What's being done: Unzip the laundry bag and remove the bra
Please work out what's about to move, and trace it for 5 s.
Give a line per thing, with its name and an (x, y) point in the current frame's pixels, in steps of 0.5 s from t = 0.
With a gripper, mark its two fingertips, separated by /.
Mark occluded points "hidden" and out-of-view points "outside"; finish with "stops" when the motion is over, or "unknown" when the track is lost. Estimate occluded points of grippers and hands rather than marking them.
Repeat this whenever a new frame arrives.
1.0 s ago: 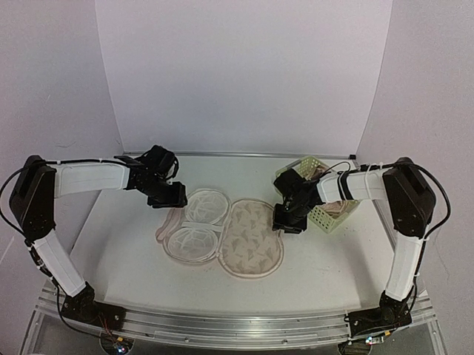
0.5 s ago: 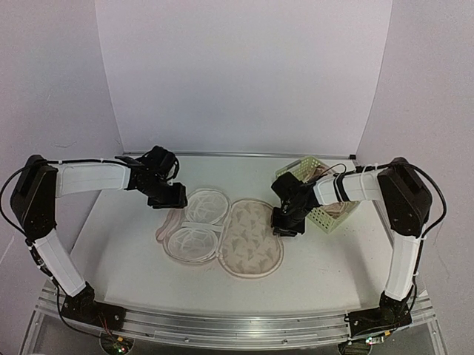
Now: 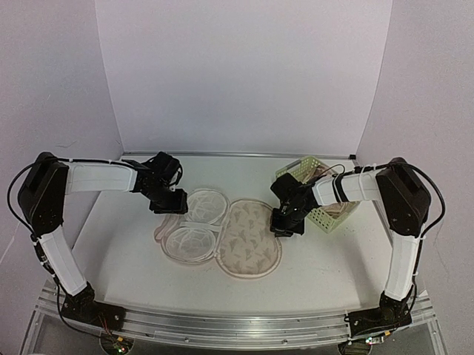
pink floral laundry bag: (221, 233) (228, 230) (234, 227) (234, 226) (232, 227) (239, 231) (237, 232) (235, 232) (233, 233) (230, 233) (229, 234)
robot's left gripper: (171, 210)/(187, 211) (171, 214)/(186, 215) (181, 228)/(191, 229) (195, 235)/(196, 235) (209, 240)/(209, 240) (214, 239)/(215, 239) (211, 222)/(211, 222) (205, 219)/(205, 219) (210, 233)/(211, 233) (197, 223)/(209, 223) (179, 210)/(191, 211)
robot's right gripper: (277, 235)/(277, 235) (282, 221)/(282, 221) (278, 199)/(278, 199) (266, 192)/(266, 192) (247, 184)/(247, 184) (233, 207)/(233, 207) (228, 213)/(228, 213) (223, 213)/(223, 213) (220, 205)/(220, 205) (218, 204)/(218, 204) (212, 214)/(212, 214)

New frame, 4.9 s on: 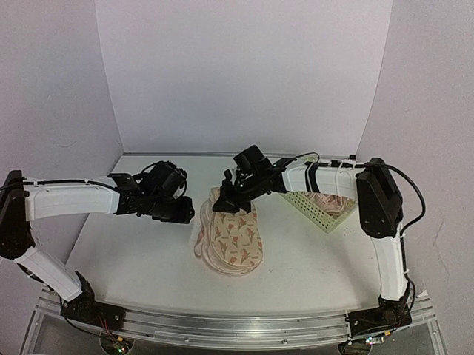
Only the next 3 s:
robot's left gripper: (181, 213)/(193, 214) (179, 212)/(190, 213) (179, 213)/(191, 214) (166, 207)/(195, 207) (158, 194)/(184, 190) (131, 187)/(155, 178) (113, 180)/(136, 167)
robot's right gripper: (214, 210)/(214, 210) (204, 220)/(207, 222) (201, 209)/(215, 213) (234, 189)/(257, 196) (292, 170)/(315, 181) (331, 168)/(353, 181) (346, 172)/(368, 184)

